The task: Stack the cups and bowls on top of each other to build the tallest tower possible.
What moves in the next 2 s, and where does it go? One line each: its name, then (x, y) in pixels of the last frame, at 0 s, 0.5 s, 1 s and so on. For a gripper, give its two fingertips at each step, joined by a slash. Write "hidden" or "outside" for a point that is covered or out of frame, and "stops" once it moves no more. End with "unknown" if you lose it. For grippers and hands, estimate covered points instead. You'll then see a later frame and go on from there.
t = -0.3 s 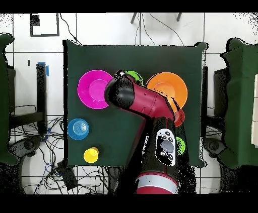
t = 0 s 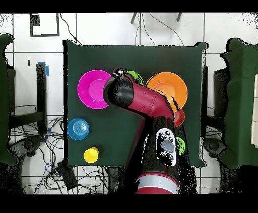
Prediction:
gripper: (126, 72)/(133, 77) (124, 69)/(131, 73) (122, 62)/(130, 67) (119, 63)/(126, 67) (118, 68)/(125, 72)

